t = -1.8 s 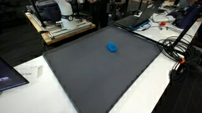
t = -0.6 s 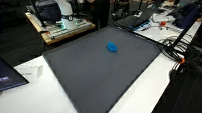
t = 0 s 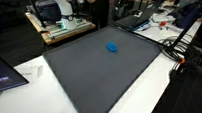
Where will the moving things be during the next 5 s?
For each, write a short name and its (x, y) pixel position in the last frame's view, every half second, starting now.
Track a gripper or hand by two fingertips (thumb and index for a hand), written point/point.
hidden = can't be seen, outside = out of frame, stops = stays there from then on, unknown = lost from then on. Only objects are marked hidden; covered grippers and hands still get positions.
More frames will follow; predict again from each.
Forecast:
human hand on the left: outside outside outside outside outside (111, 1)/(112, 3) (108, 1)/(109, 5) (104, 2)/(105, 7) (101, 3)/(101, 8) (98, 4)/(98, 9) (93, 3)/(94, 8)
human hand on the right: outside outside outside outside outside outside outside (183, 6)/(180, 5) (190, 5)/(188, 3) (186, 5)/(185, 2) (177, 5)/(176, 2)
gripper: (117, 14)/(126, 16) (124, 18)/(131, 20) (126, 24)/(132, 27) (127, 29)/(133, 32) (128, 33)/(134, 35) (126, 36)/(132, 36) (125, 38)/(132, 37) (123, 41)/(131, 38) (121, 43)/(130, 40) (117, 46)/(127, 41) (115, 49)/(126, 43)

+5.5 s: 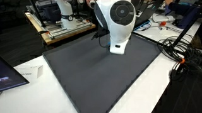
human hand on the left: (89, 2)/(90, 7) (85, 1)/(86, 4) outside outside outside outside outside outside outside outside outside
human hand on the right: (167, 3)/(166, 1) (176, 12)/(174, 9) outside outside (183, 12)/(180, 11) (189, 30)/(186, 32) (188, 20)/(184, 22) (185, 13)/(181, 13) (184, 12)/(180, 11) stops
gripper: (113, 51)/(123, 44) (108, 52)/(118, 44) (103, 51)/(111, 43) (100, 49)/(107, 40) (97, 46)/(104, 37) (97, 43)/(104, 34) (97, 37)/(104, 30) (97, 33)/(106, 28) (98, 26)/(107, 23) (104, 15)/(112, 13) (104, 14)/(112, 12)

